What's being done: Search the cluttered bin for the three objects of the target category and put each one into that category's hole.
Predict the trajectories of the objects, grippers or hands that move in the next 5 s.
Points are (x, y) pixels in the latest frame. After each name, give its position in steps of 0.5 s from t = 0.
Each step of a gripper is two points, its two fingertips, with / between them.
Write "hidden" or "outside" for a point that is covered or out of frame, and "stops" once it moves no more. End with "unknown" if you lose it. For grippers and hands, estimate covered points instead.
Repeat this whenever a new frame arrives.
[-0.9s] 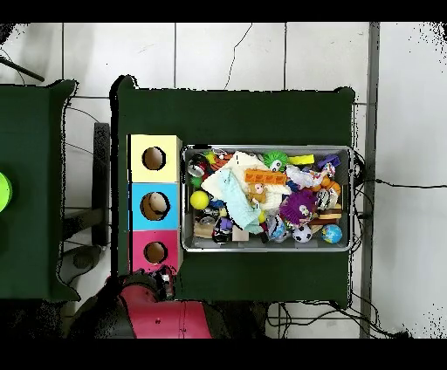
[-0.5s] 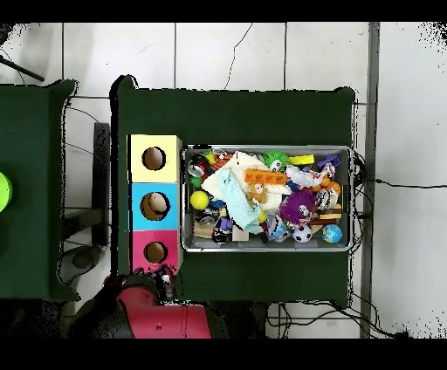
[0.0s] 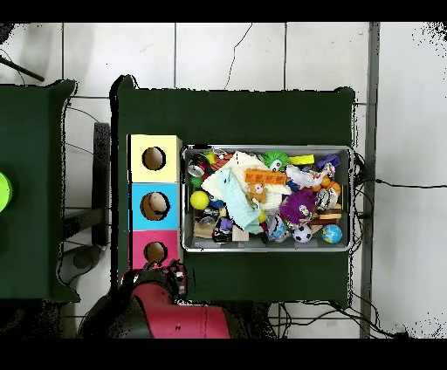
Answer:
gripper: (160, 262)/(177, 260) (180, 258)/(198, 257) (211, 252)/(228, 253) (232, 253)/(248, 256) (224, 263)/(240, 263) (221, 268)/(235, 267) (226, 270)/(240, 268) (238, 274)/(252, 273) (248, 276)/(261, 275) (257, 281)/(270, 280) (264, 278)/(278, 278)

